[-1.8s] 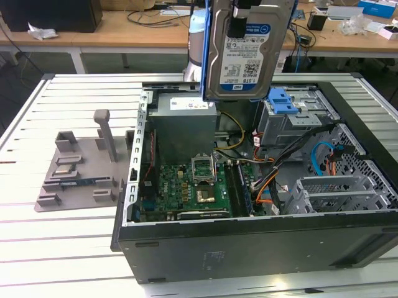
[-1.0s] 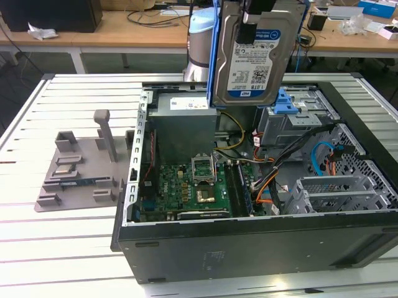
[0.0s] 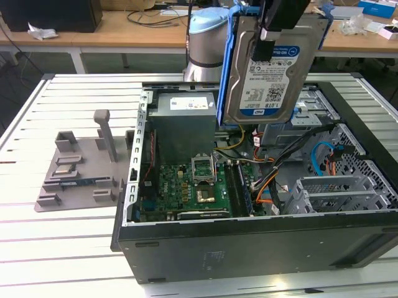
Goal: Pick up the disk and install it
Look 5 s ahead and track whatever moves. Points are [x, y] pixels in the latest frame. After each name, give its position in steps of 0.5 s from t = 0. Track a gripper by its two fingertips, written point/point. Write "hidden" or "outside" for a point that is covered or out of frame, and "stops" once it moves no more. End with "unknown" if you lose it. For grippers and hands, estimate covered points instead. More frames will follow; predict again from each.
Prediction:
hard disk in blue caddy: [271, 68] [275, 74] [280, 79] [285, 84] [290, 88] [293, 90] [296, 92] [306, 97] [318, 99] [329, 101] [334, 104]
gripper: [259, 52]/[266, 62] [265, 59]/[272, 70] [269, 63]/[277, 75] [274, 68]/[282, 81] [278, 73]/[287, 85] [281, 76]/[290, 90] [282, 75]/[291, 90] [293, 81]/[303, 96] [304, 82]/[314, 97] [319, 83]/[330, 98] [330, 84]/[341, 99]

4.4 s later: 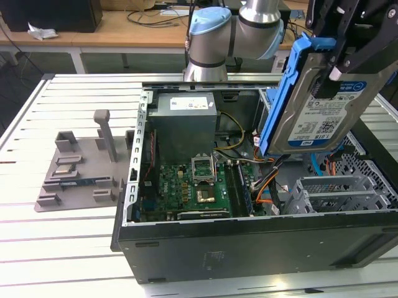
hard disk in blue caddy: [328, 100] [333, 104] [338, 107] [343, 111] [348, 115] [353, 122] [357, 132] [363, 135] [364, 140] [364, 143] [364, 145]
gripper: [317, 83]/[328, 98] [328, 84]/[340, 99] [335, 86]/[347, 101] [341, 88]/[353, 103] [343, 93]/[355, 108] [351, 107]/[362, 122] [351, 114]/[362, 130] [360, 119]/[372, 134] [361, 123]/[372, 138] [361, 126]/[372, 141] [360, 129]/[371, 144]

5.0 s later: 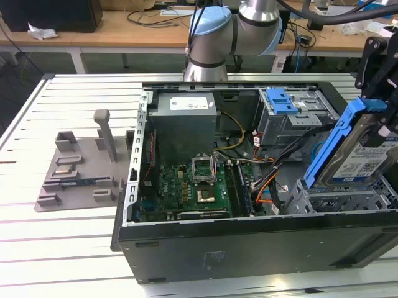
hard disk in blue caddy: [364, 145] [363, 145] [363, 146] [362, 146] [362, 146] [360, 148] [354, 156] [349, 163] [346, 168] [343, 172] [337, 182]
gripper: [360, 129]/[371, 144] [359, 130]/[370, 145] [359, 130]/[370, 145] [359, 130]/[370, 145] [359, 130]/[370, 145] [357, 133]/[368, 148] [352, 140]/[362, 155] [346, 149]/[355, 164] [342, 154]/[351, 169] [339, 159]/[347, 173] [336, 162]/[345, 177]

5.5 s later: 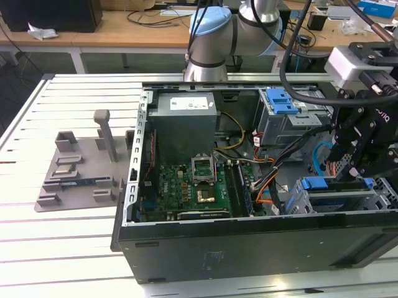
gripper: [335, 160]/[346, 179] [337, 165]/[343, 175] [347, 169]/[348, 169] [358, 167]/[358, 167] [360, 167]/[360, 167] [357, 163]/[362, 171] [355, 157]/[360, 164] [349, 142]/[354, 148] [346, 142]/[351, 148] [346, 145]/[350, 151] [349, 151]/[353, 156]

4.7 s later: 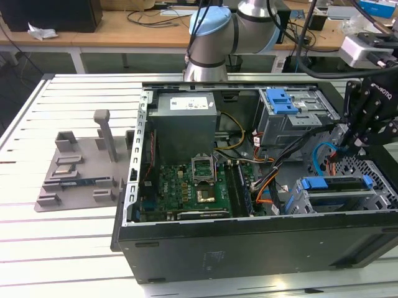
multicolored SATA power cable: [340, 160] [340, 162] [340, 164] [341, 166] [341, 168] [342, 169] stops
gripper: [347, 148]/[351, 153] [349, 151]/[353, 157] [348, 151]/[353, 157] [350, 153]/[352, 156] [353, 167]/[355, 170] [352, 170]/[354, 174] [351, 172]/[353, 175] [350, 174]/[352, 178] [349, 175]/[352, 179] [349, 173]/[354, 179] [359, 164]/[361, 167]

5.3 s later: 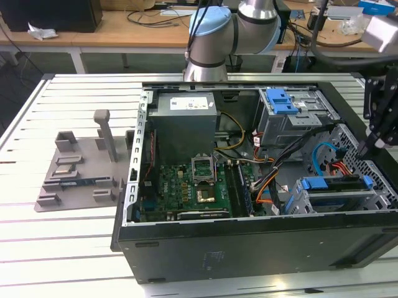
blue SATA data cable: [326, 158] [326, 158] [326, 158] [326, 158] [326, 158] [326, 158] [327, 158] [328, 161] [328, 163] stops
gripper: [369, 154]/[369, 154] [370, 152]/[370, 153] [367, 149]/[372, 156] [357, 144]/[364, 154] [347, 147]/[354, 156] [343, 150]/[350, 159] [345, 153]/[347, 155] [347, 162]/[349, 165] [345, 167]/[347, 170] [345, 171]/[347, 174] [345, 173]/[347, 176]

